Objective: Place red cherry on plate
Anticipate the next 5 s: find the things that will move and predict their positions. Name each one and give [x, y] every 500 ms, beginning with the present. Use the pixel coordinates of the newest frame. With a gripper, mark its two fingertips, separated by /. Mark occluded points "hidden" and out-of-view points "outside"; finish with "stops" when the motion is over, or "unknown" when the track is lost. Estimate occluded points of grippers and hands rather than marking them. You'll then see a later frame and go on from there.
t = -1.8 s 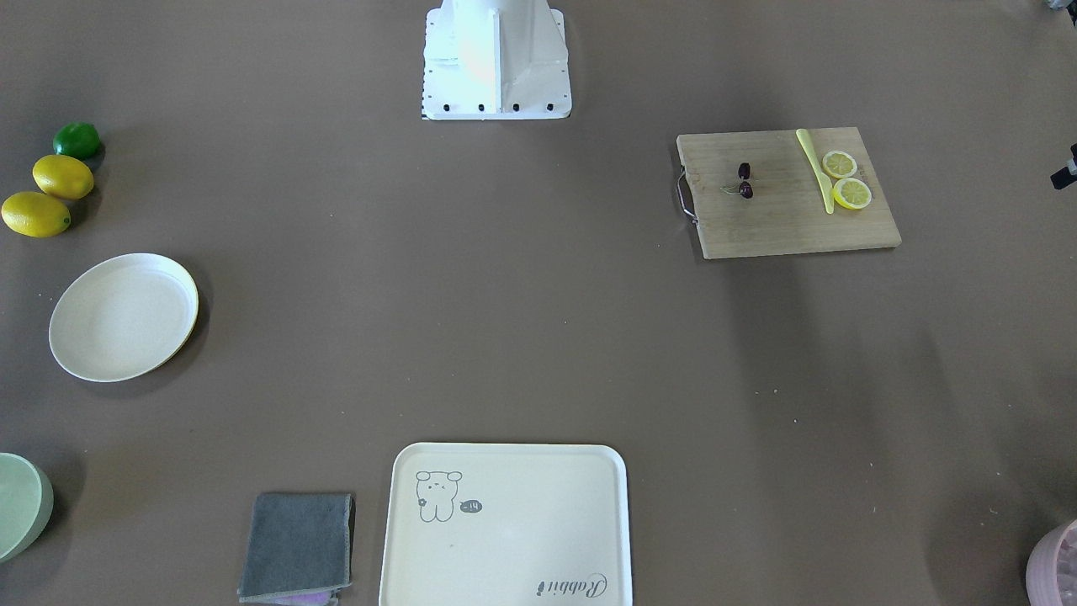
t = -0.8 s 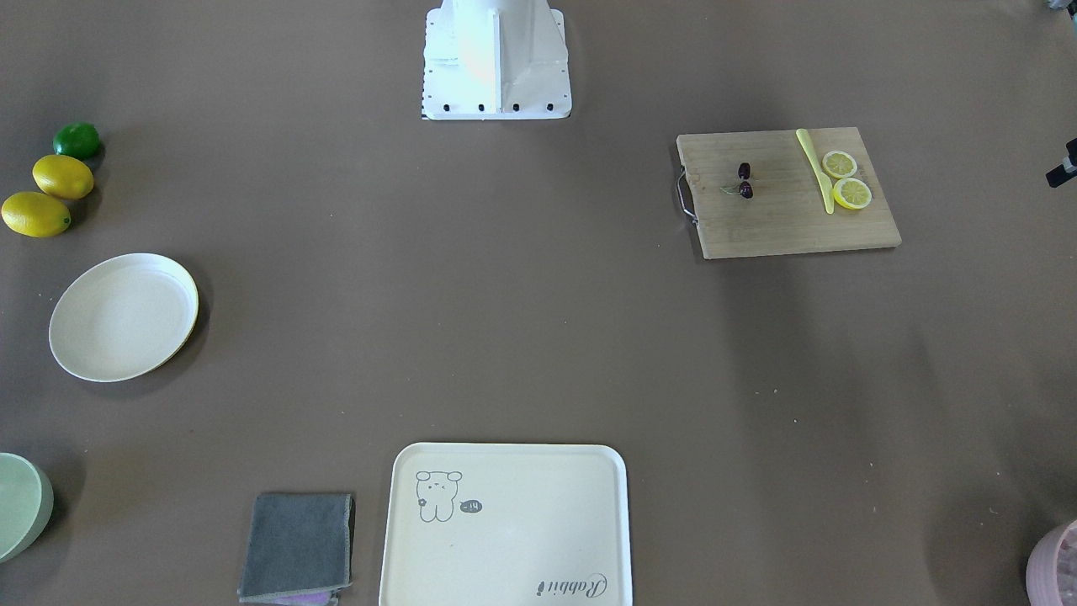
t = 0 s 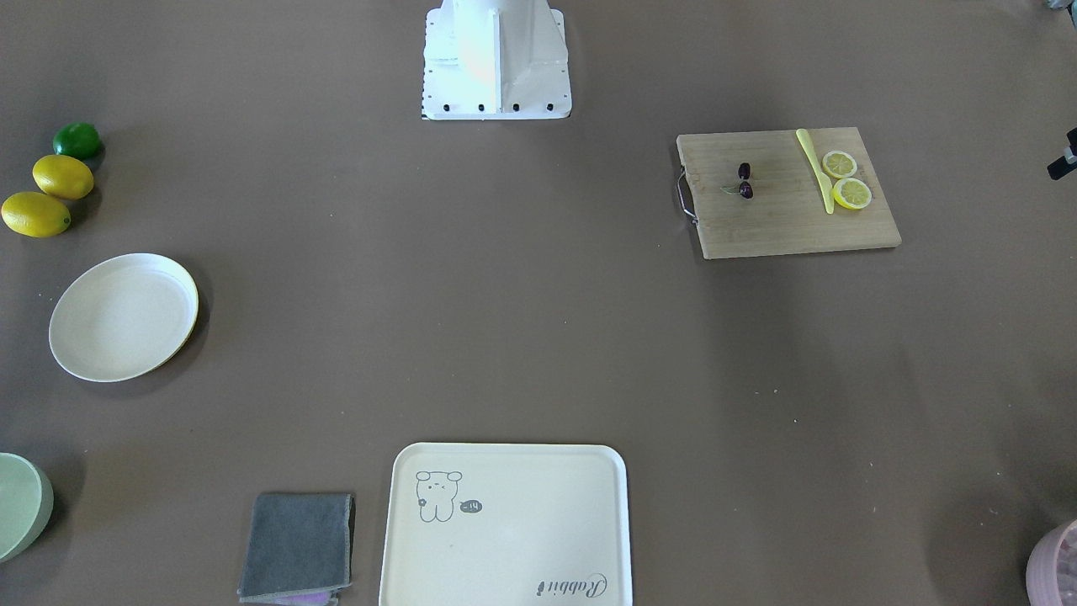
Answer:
round white plate: [123, 316] [123, 316] [123, 316] [123, 316] [126, 316] [137, 314] [257, 295] [378, 277] [456, 260] [505, 243] [522, 237]
robot's left gripper: outside/[1053, 176] outside/[1053, 177] outside/[1052, 178] outside/[1048, 180] outside/[1048, 181] outside/[1048, 182] outside/[1048, 185] [1075, 213]/[1021, 198] [943, 234]/[889, 229] [824, 210]/[773, 207] [783, 192]/[736, 189]
robot's right gripper: outside outside outside [55, 312]/outside [84, 321]/[35, 336] [79, 329]/[66, 333] [116, 342]/[112, 343] [290, 297]/[287, 298] [438, 239]/[435, 239] [475, 222]/[453, 226] [477, 222]/[426, 231]

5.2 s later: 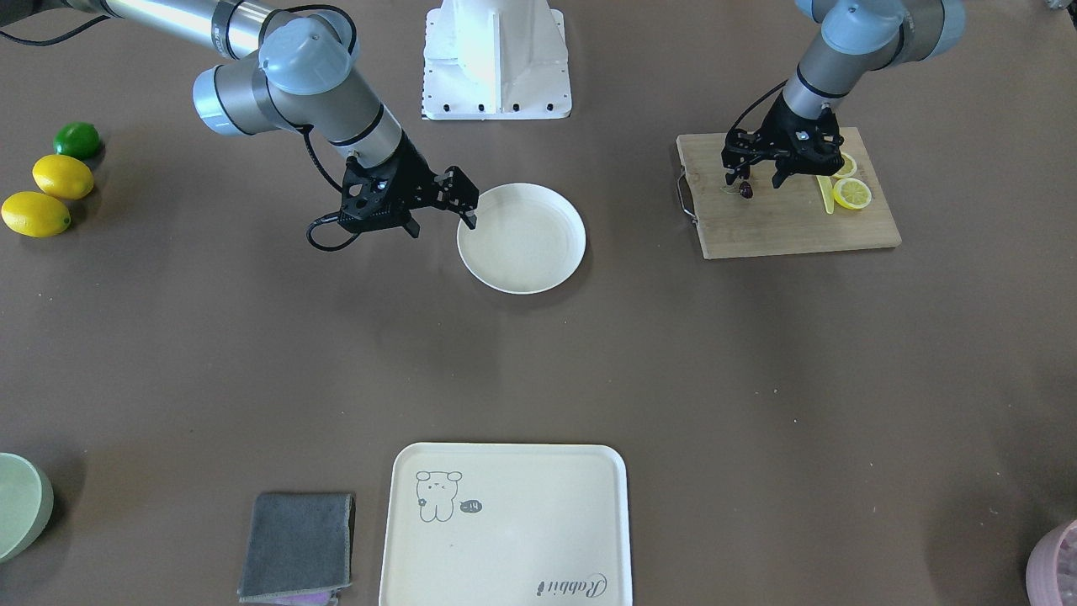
pair of dark red cherries: [744, 180] [746, 181] [742, 182] [673, 184] [604, 187] [552, 201] [515, 216] [518, 228] [520, 239] [522, 247] [522, 247]
robot's left gripper: [773, 186]/[729, 182] [764, 186]/[734, 184] [749, 183]/[745, 183] [726, 165]/[722, 164] [616, 182]/[613, 181] [523, 201]/[520, 201] [519, 214]/[516, 214] [550, 226]/[519, 224] [726, 234]/[662, 227] [1022, 236]/[948, 216] outside
robot's right gripper: [473, 225]/[420, 234] [465, 230]/[412, 238] [461, 227]/[409, 236] [375, 222]/[322, 230] [246, 229]/[193, 241] [149, 226]/[97, 242] [124, 221]/[73, 237] [109, 219]/[58, 235] [50, 236]/outside outside outside

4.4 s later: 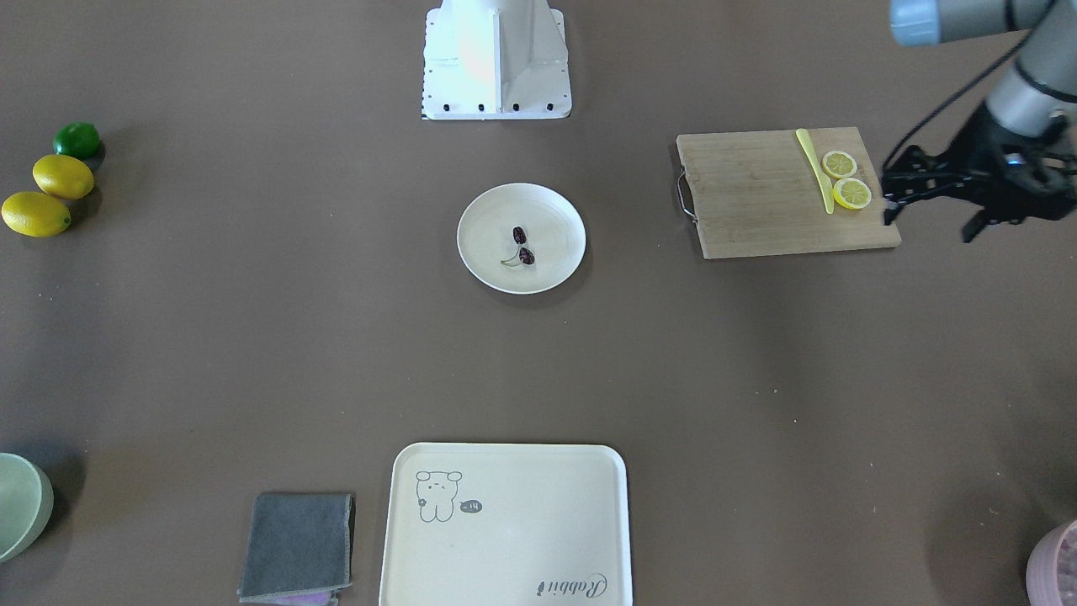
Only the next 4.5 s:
robot's left gripper: [958, 238]/[885, 222] outside outside outside outside outside outside stops

